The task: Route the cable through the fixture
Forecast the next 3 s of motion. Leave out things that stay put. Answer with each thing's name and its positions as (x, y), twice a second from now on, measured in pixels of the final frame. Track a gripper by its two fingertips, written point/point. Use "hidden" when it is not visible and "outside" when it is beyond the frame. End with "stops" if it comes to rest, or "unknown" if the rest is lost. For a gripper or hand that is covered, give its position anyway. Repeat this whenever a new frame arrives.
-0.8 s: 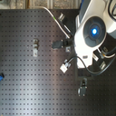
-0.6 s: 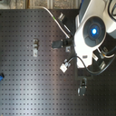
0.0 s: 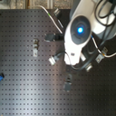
white cable with colored bands: (70, 40) (69, 38) (69, 37) (68, 37) (68, 36) (69, 35) (69, 35)
robot's right gripper: (71, 43)/(71, 42) (67, 43)/(67, 42) (64, 42)/(65, 41) (64, 42)/(65, 41) (64, 42)/(65, 41) (63, 40)/(64, 39) (64, 41)/(64, 40)

